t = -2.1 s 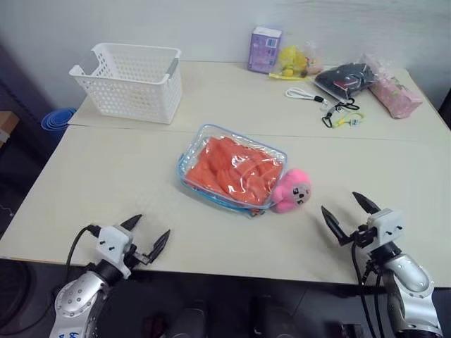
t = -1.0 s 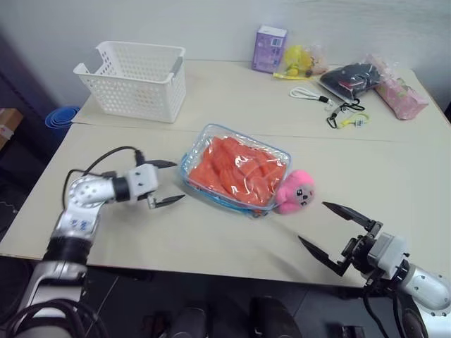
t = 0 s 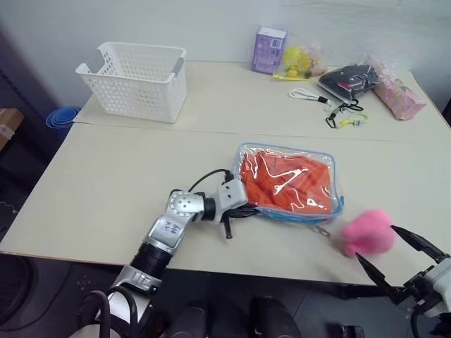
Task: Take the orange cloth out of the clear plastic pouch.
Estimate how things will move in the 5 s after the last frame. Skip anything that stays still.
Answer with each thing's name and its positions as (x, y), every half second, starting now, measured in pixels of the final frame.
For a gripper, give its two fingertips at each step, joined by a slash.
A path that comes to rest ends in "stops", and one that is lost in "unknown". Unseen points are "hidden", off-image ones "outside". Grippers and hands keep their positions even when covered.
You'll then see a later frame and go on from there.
orange cloth: (286, 182) (291, 180) (291, 181) (291, 181) (291, 181) (291, 181) (291, 181) (291, 180) (292, 179) stops
pink plush charm: (368, 234) (359, 229) (359, 229) (359, 222) (329, 221) (301, 225) (304, 225) (311, 227) (327, 233) (340, 238) (297, 224)
left gripper: (258, 206)/(260, 211) (261, 199)/(263, 213) (242, 199)/(242, 222) (230, 214)/(228, 237) (232, 212)/(232, 235) (232, 212)/(232, 234) (240, 213)/(240, 235) (271, 215)/(270, 236) (303, 224)/(303, 235) (329, 231)/(330, 235) (276, 211)/(277, 221)
right gripper: (355, 252)/(390, 225) (377, 240)/(408, 219) (387, 228)/(409, 215) (371, 225)/(384, 219) (336, 230)/(350, 216) (328, 238)/(339, 209) (359, 224)/(363, 194) (342, 208)/(338, 193) (339, 208)/(337, 199) (338, 207)/(336, 204) (338, 211)/(338, 206)

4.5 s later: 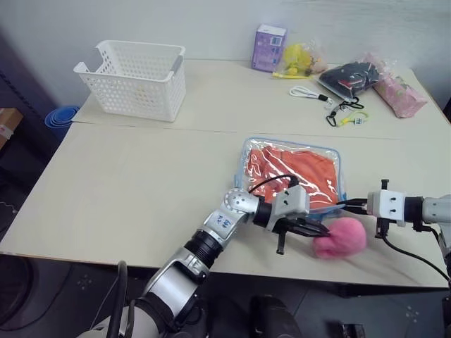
clear plastic pouch with blue trim: (291, 179) (293, 180) (296, 180) (299, 181) (304, 181) (306, 181) (306, 181) (305, 181) (307, 182) (306, 182) (300, 181)
orange cloth: (292, 177) (295, 178) (297, 179) (300, 180) (304, 181) (305, 182) (305, 182) (304, 182) (305, 183) (304, 184) (299, 182)
pink plush charm: (340, 238) (297, 224) (255, 209) (221, 198) stops
left gripper: (329, 231)/(330, 235) (276, 211)/(277, 221) (222, 192)/(224, 207) (194, 177)/(195, 198) (264, 182)/(259, 214) (282, 186)/(277, 212) (278, 190)/(273, 208) (278, 193)/(274, 206) (282, 194)/(281, 199) (284, 190)/(285, 194) (282, 193)/(282, 198)
right gripper: (338, 207)/(336, 204) (338, 211)/(338, 206) (339, 216)/(340, 208) (338, 226)/(341, 213) (329, 262)/(343, 230) (322, 274)/(340, 239) (320, 271)/(342, 238) (315, 267)/(338, 234) (296, 253)/(317, 225) (278, 219)/(299, 203) (277, 208)/(296, 197)

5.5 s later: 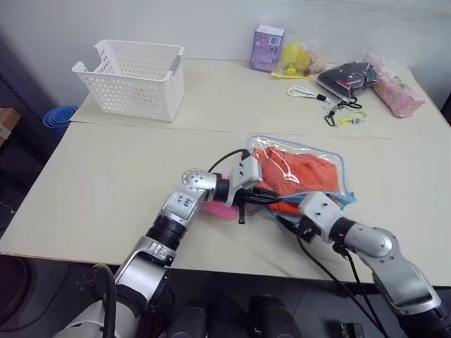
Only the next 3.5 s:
clear plastic pouch with blue trim: (296, 179) (284, 174) (285, 175) (285, 176) (285, 177) (292, 179) (287, 177) (279, 175)
orange cloth: (294, 181) (283, 175) (284, 175) (285, 177) (289, 187) (307, 215) (345, 216) (403, 191)
pink plush charm: (221, 198) (219, 199) (220, 200) (220, 200) (220, 200) (220, 201) (215, 199) (210, 196)
left gripper: (280, 196)/(280, 201) (281, 196)/(281, 200) (280, 196)/(280, 200) (279, 195)/(279, 200) (277, 193)/(277, 197) (274, 189)/(274, 192) (266, 186)/(266, 188) (260, 185)/(260, 188)
right gripper: (275, 215)/(289, 197) (268, 205)/(278, 194) (273, 204)/(283, 195) (275, 201)/(282, 194) (280, 206)/(285, 200) (300, 228)/(310, 218) (334, 254)/(341, 239) (409, 218)/(420, 204)

